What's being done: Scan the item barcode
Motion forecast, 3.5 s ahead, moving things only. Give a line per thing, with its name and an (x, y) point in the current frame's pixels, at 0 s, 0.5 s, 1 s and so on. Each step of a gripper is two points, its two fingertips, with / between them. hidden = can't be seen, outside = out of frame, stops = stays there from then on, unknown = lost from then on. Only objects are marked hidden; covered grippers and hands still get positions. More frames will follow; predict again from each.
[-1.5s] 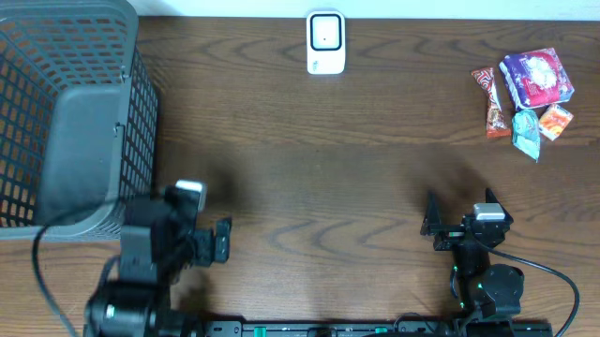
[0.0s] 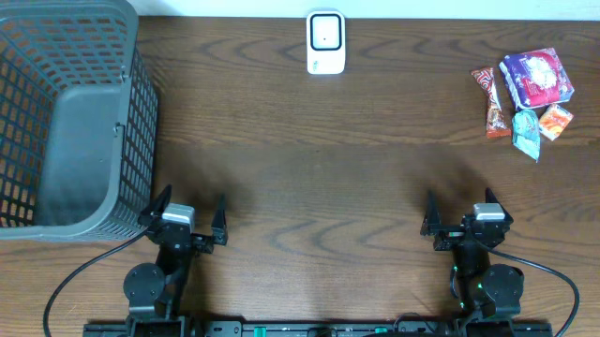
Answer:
robot's left gripper: (172, 186)/(222, 195) (158, 191)/(207, 191) stops

